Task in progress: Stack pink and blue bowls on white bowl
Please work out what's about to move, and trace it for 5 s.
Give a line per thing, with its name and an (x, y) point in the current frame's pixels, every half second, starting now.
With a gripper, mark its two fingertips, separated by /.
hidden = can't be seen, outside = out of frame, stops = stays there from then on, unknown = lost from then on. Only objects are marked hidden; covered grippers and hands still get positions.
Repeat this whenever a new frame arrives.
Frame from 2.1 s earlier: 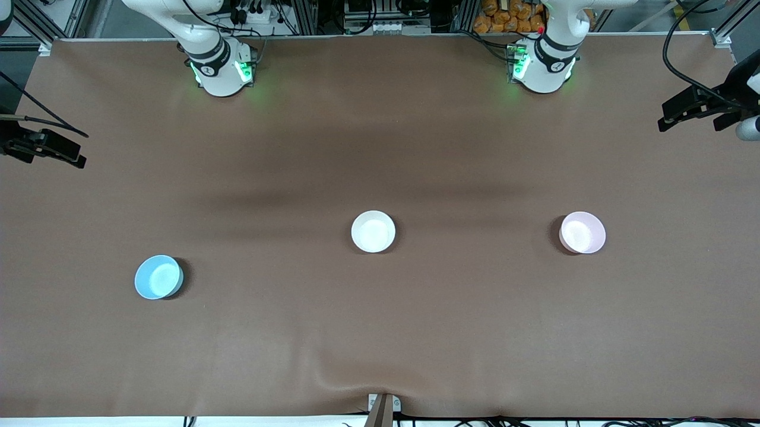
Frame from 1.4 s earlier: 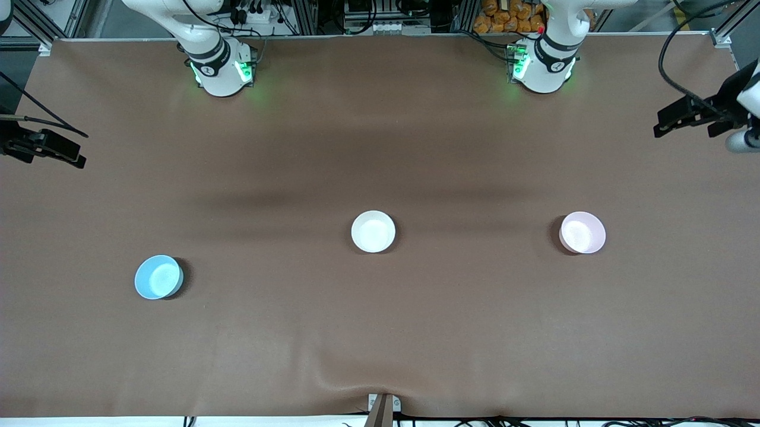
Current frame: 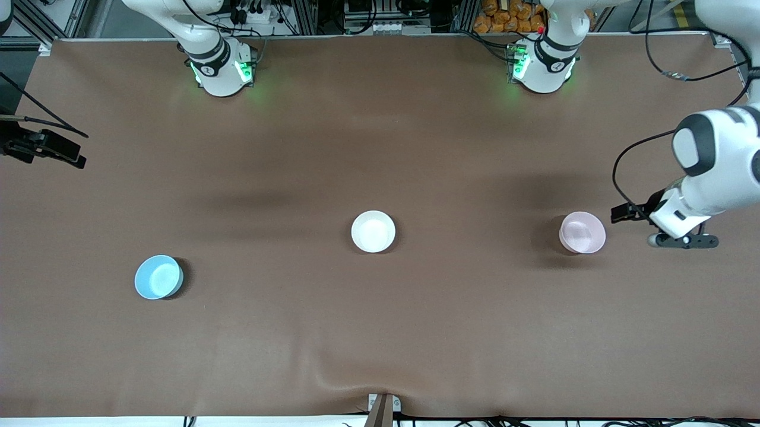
pink bowl: (582, 232) (582, 232) (582, 232) (582, 232) (581, 233) (553, 238) (495, 239) (422, 231) (385, 221) (372, 224) (372, 226)
robot's left gripper: (614, 221)/(649, 221) (600, 231)/(628, 232) (599, 233)/(616, 233) (598, 235)/(609, 235) (602, 235)/(603, 235) (588, 242)/(589, 242) (522, 240)/(522, 240) (445, 228)/(445, 228) (405, 217)/(406, 217) (392, 222)/(393, 221) (392, 223)/(393, 223)

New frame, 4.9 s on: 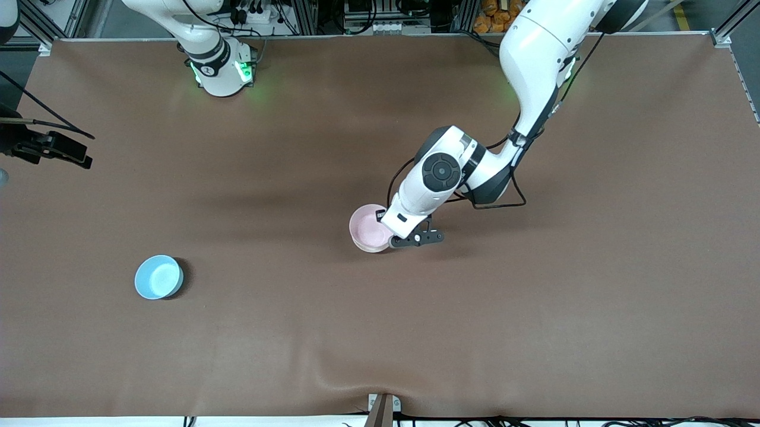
robot's left gripper: (392, 223)/(393, 223) (391, 226)/(392, 226) (393, 227)/(393, 227) (383, 229)/(403, 226) (399, 235)/(432, 229) (473, 252)/(509, 248) (539, 241)/(579, 236) (571, 169)/(618, 165) (611, 139)/(662, 136) (661, 138)/(713, 139) (662, 137)/(714, 137)
robot's right gripper: (41, 159)/(88, 164) (41, 159)/(89, 164) (58, 181)/(104, 184) (63, 188)/(109, 190) (87, 198)/(131, 199) (104, 209)/(146, 210) (105, 214)/(144, 217) (126, 243)/(162, 245) (104, 262)/(138, 260) (118, 272)/(151, 268) (127, 274)/(152, 272)

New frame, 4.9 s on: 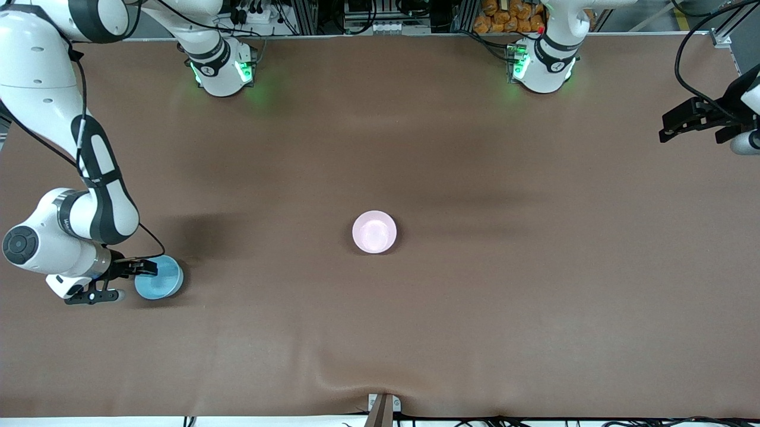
blue bowl: (159, 276) (157, 274) (156, 265) (155, 252) (186, 242) (258, 234) (329, 226) (368, 214) (380, 219) (380, 222) (379, 226)
robot's right gripper: (126, 274)/(153, 272) (136, 274)/(145, 274) (138, 275)/(140, 275) (129, 267)/(130, 266) (142, 238)/(143, 238) (224, 230)/(225, 230) (310, 219)/(312, 219) (352, 206)/(353, 206) (365, 213)/(366, 214) (363, 215)/(364, 216) (361, 219)/(362, 220)

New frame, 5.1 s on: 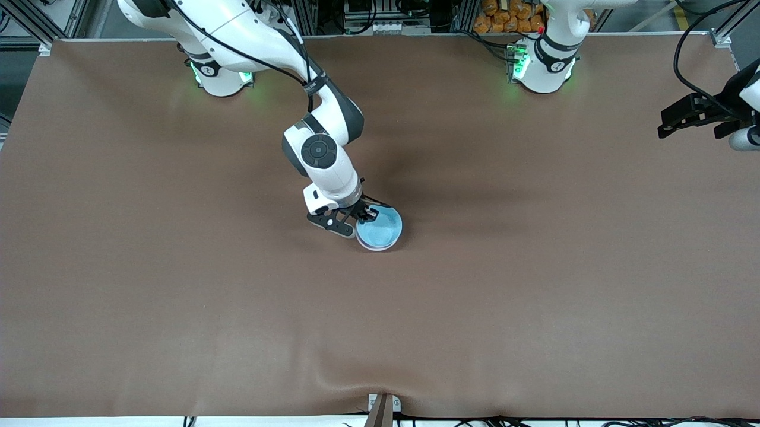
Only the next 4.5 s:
robot's right gripper: (361, 220)/(362, 221) (363, 224)/(364, 225) (362, 223)/(363, 223) (361, 221)/(362, 222) (352, 220)/(369, 227) (293, 220)/(326, 230) (213, 222)/(248, 228) (169, 220)/(205, 222) (136, 196)/(178, 195) (77, 170)/(120, 169)

